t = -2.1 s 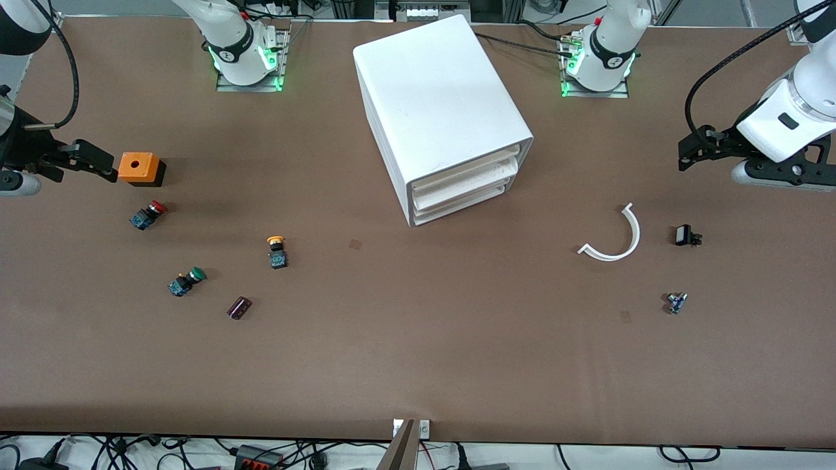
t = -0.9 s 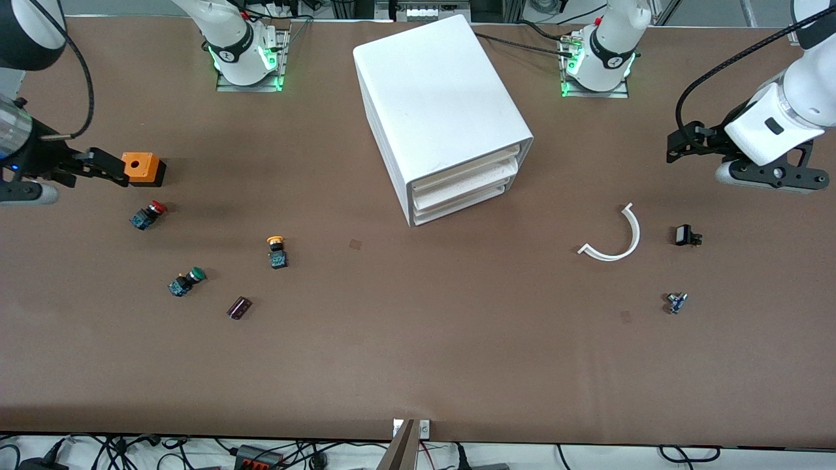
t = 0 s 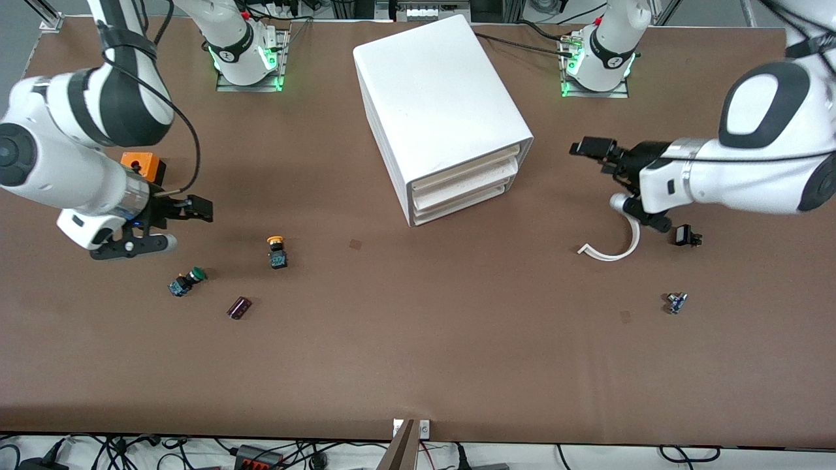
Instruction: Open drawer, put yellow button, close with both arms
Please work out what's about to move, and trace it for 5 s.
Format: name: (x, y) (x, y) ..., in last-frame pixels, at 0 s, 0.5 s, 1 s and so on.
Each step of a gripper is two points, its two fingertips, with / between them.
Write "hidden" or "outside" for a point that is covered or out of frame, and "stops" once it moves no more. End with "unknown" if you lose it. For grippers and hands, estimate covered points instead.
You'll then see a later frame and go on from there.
yellow push button: (277, 252) (277, 252) (277, 252) (277, 252) (277, 252) (276, 254) (286, 265) (370, 256) (430, 229) (460, 216) (472, 209)
white drawer: (447, 127) (447, 127) (447, 127) (447, 127) (447, 127) (450, 134) (462, 159) (470, 175) stops
robot's left gripper: (571, 150)/(600, 168) (528, 182)/(540, 203) (499, 167)/(504, 187) (486, 159)/(488, 172) (482, 155)/(482, 161) (487, 165)/(487, 168) (502, 197)/(502, 200) (512, 209)/(512, 212) (530, 209)/(537, 225) (572, 207)/(600, 219) (611, 225)/(655, 238)
robot's right gripper: (166, 225)/(209, 218) (222, 247)/(261, 238) (247, 257)/(282, 250) (257, 258)/(291, 251) (263, 255)/(291, 249) (265, 263)/(281, 259) (267, 285)/(285, 279) (359, 261)/(378, 252) (420, 238)/(439, 230) (458, 214)/(476, 206) (460, 216)/(478, 208)

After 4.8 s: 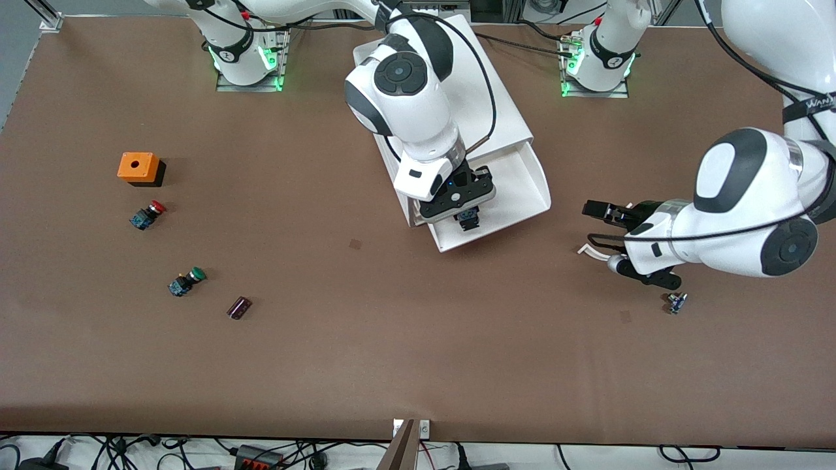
yellow push button: (466, 214) (478, 204) (482, 199) (479, 195) (479, 195) (479, 195) (479, 195) (479, 195) (474, 184) (470, 176) hidden
white drawer: (472, 178) (472, 178) (472, 178) (472, 178) (472, 178) (472, 178) (472, 178) (472, 178) (466, 166) (460, 153) (452, 137)
robot's left gripper: (586, 210)/(623, 222) (626, 239)/(674, 248) (630, 246)/(678, 250) (630, 247)/(678, 250) (630, 247)/(678, 250) (615, 254)/(662, 250) (553, 267)/(595, 255) (499, 263)/(536, 248) (477, 242)/(515, 230) (464, 211)/(501, 202) (452, 189)/(489, 181)
robot's right gripper: (456, 218)/(474, 211) (467, 209)/(484, 202) (470, 204)/(486, 196) (465, 198)/(482, 191) (459, 201)/(496, 185) (445, 212)/(488, 197) (374, 232)/(420, 224) (263, 263)/(311, 260) (181, 272)/(228, 275) (127, 263)/(176, 269) (64, 219)/(114, 227)

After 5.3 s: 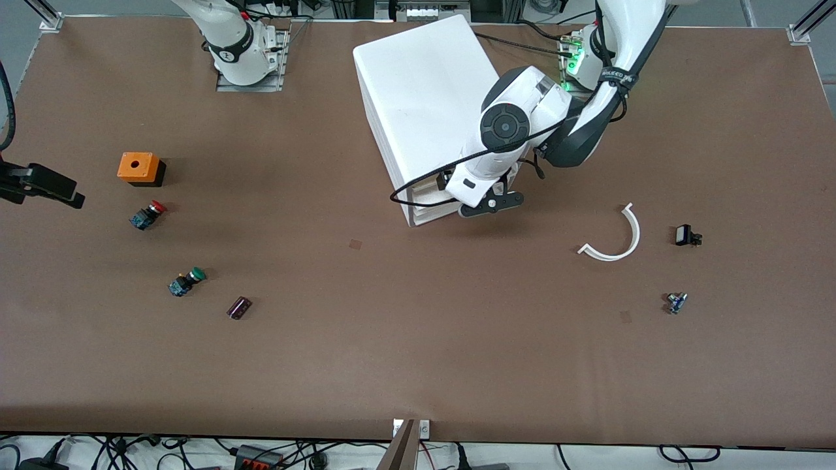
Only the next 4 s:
robot's left gripper: (449, 185)/(486, 177) (465, 197)/(502, 187) (562, 232)/(605, 228) (627, 224)/(675, 227) (688, 197)/(739, 203) (679, 186)/(730, 192) (679, 183)/(729, 189) stops
robot's right gripper: (27, 199)/(81, 204) (20, 188)/(74, 191) (28, 186)/(82, 189) (41, 170)/(93, 172) (40, 167)/(92, 170) (42, 171)/(94, 174) (42, 175)/(93, 178) stops

